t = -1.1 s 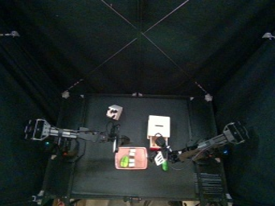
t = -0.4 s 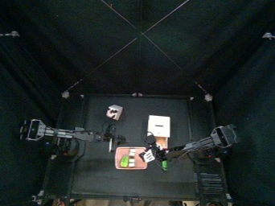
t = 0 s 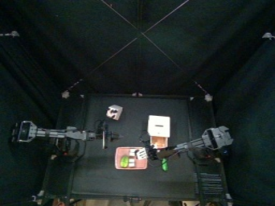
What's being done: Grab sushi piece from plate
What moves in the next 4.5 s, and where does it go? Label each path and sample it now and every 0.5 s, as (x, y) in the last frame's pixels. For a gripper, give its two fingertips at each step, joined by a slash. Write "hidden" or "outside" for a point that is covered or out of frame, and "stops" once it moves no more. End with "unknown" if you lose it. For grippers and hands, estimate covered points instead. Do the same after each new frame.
robot's right gripper: (135, 152)/(142, 149) (129, 150)/(137, 147) (128, 150)/(136, 147) (128, 150)/(137, 148) (127, 150)/(136, 148) stops

